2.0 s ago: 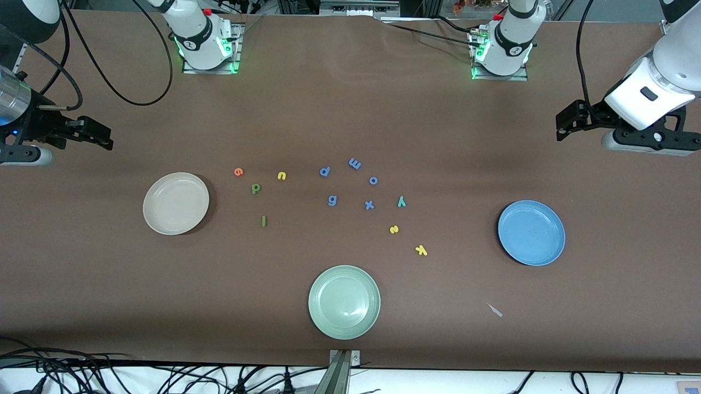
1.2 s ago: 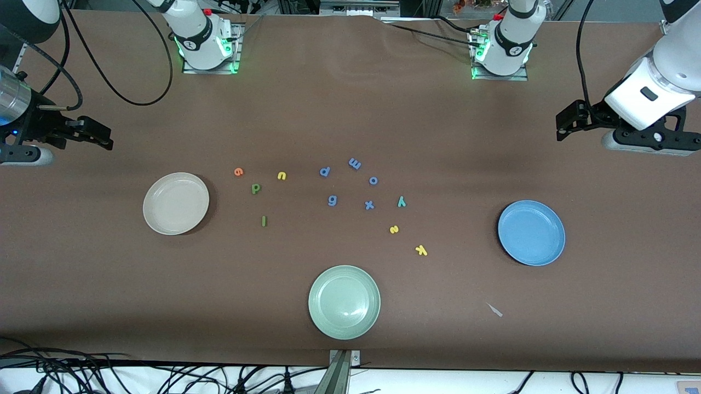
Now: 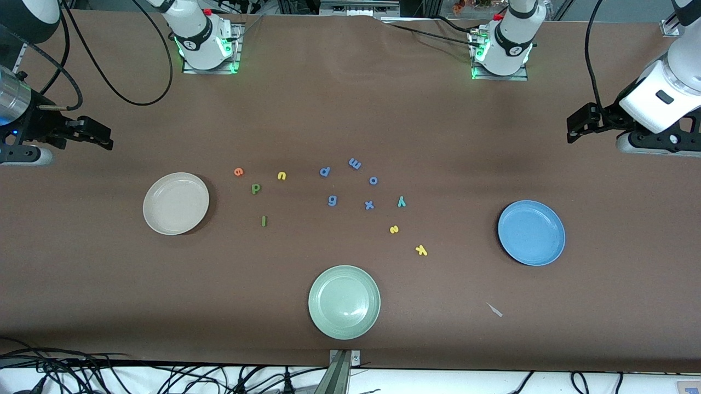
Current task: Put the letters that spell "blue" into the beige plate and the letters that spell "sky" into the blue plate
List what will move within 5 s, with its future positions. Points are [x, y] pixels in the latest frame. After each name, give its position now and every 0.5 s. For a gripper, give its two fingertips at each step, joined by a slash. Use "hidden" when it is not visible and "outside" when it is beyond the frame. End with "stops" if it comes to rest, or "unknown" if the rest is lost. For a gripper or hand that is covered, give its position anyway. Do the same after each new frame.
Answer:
robot's left gripper: [570, 138]/[616, 141] [562, 136]/[608, 140] [556, 134]/[602, 140] [556, 134]/[602, 140] [557, 134]/[603, 140] [571, 140]/[617, 143] [573, 147]/[620, 149] [517, 178]/[556, 185] [444, 199]/[476, 208] [407, 190]/[434, 201] [391, 191]/[416, 198]
robot's right gripper: [67, 145]/[110, 146] [67, 145]/[110, 146] [67, 145]/[110, 146] [67, 145]/[110, 146] [73, 151]/[116, 148] [144, 177]/[181, 169] [205, 200]/[238, 198] [237, 196]/[266, 195] [241, 185]/[269, 184] [245, 184]/[268, 184] [250, 185]/[264, 184]

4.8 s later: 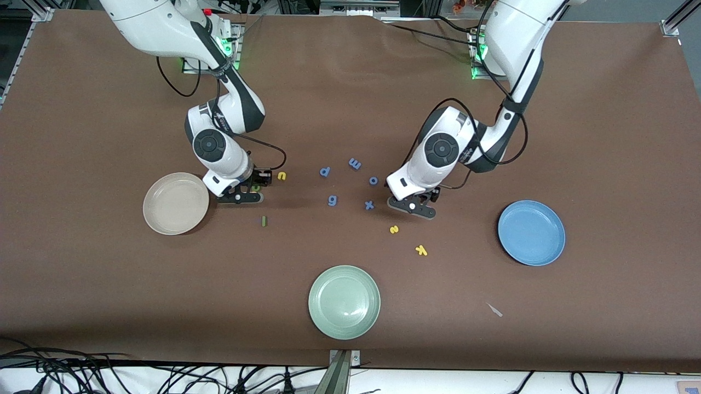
green letter b: [255, 188] [252, 190] [249, 193] [246, 195] [202, 202] [184, 205] hidden [183, 204] stops
robot's left gripper: [393, 189]/[420, 198] [391, 195]/[412, 200] [393, 201]/[405, 204] [403, 212]/[412, 213] [504, 226]/[513, 229] [505, 221]/[520, 226] [445, 220]/[463, 227] [391, 222]/[410, 227] [385, 228]/[403, 233] [387, 230]/[397, 232] [393, 233]/[401, 235]
robot's right gripper: [248, 184]/[265, 184] [250, 185]/[262, 185] [251, 186]/[259, 186] [242, 190]/[250, 190] [186, 197]/[195, 197] [171, 203]/[188, 202] [201, 210]/[230, 211] [239, 210]/[267, 215] [249, 213]/[275, 218] [262, 215]/[270, 217] [262, 220]/[265, 220]

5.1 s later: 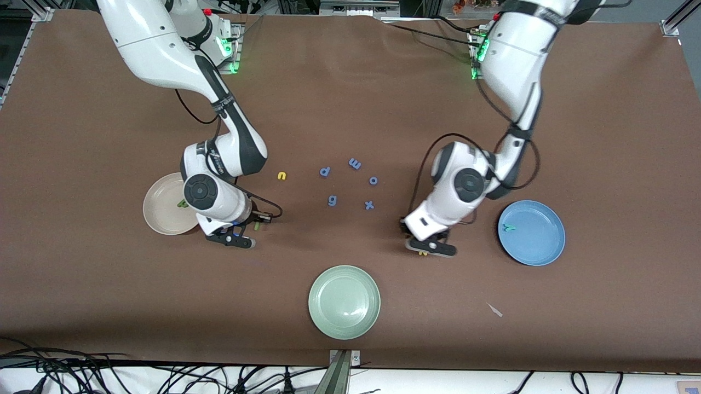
green letter l: [257, 225] [237, 219] [216, 213] [198, 208] stops
yellow letter k: [421, 251] [421, 251] [421, 251] [421, 251] hidden hidden hidden hidden hidden [522, 239] [535, 237]
robot's left gripper: [408, 235]/[417, 237] [507, 233]/[516, 237] [507, 224]/[526, 234] [428, 231]/[451, 243] [402, 243]/[425, 252] [407, 247]/[430, 256] [408, 246]/[428, 254] [413, 248]/[425, 254] [422, 245]/[433, 251] [506, 237]/[517, 243] [535, 230]/[549, 239]
robot's right gripper: [258, 219]/[260, 219] [202, 210]/[205, 210] [178, 197]/[184, 197] [190, 195]/[218, 194] [232, 186]/[261, 190] [257, 174]/[284, 179] [265, 172]/[291, 177] [271, 175]/[294, 179] [281, 178]/[288, 180] [271, 179]/[279, 180] [199, 189]/[208, 188]

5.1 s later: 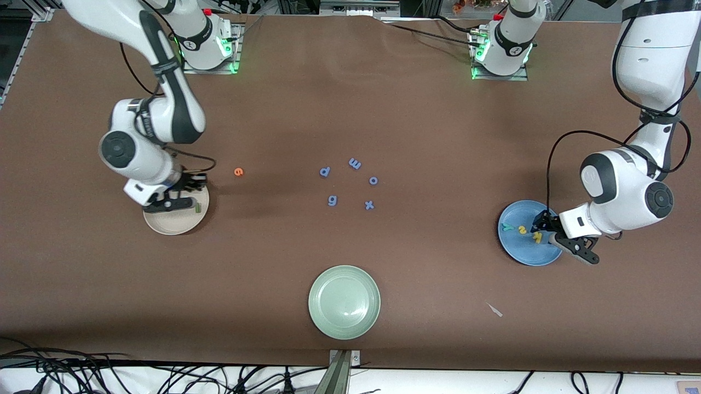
orange letter e: [239, 172] [239, 172] [239, 172] hidden [239, 172] [239, 172] [239, 172] [238, 172] [238, 172] [223, 182] [205, 194]
robot's left gripper: [533, 230]/[549, 240] [530, 214]/[557, 232] [570, 181]/[608, 201] [587, 116]/[631, 131] [582, 116]/[628, 124] [580, 128]/[623, 132] stops
robot's right gripper: [191, 190]/[199, 188] [168, 195]/[187, 192] [192, 189]/[221, 186] [216, 180]/[244, 179] [221, 174]/[248, 172] [224, 171]/[250, 169] [229, 172]/[248, 170] [231, 172]/[245, 171] [233, 172]/[242, 172] [220, 176]/[229, 175] [186, 190]/[196, 190]

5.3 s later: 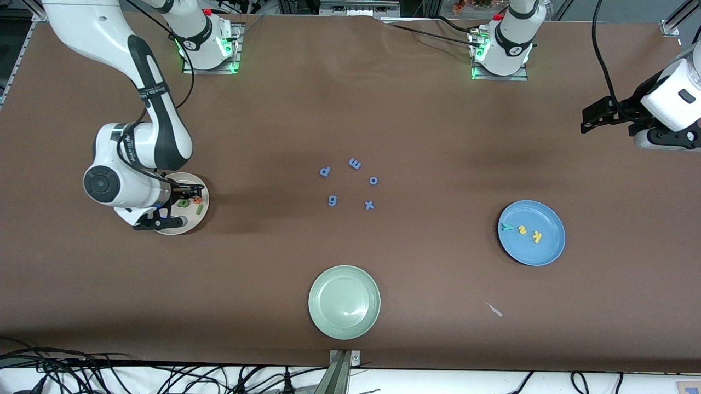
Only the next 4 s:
robot's right gripper: [179, 196]/[196, 195] [162, 191]/[194, 188] [134, 168]/[170, 163] [90, 141]/[131, 138] [71, 133]/[113, 130] [64, 134]/[106, 132] [68, 137]/[109, 135] [66, 138]/[108, 137] [64, 143]/[106, 142]

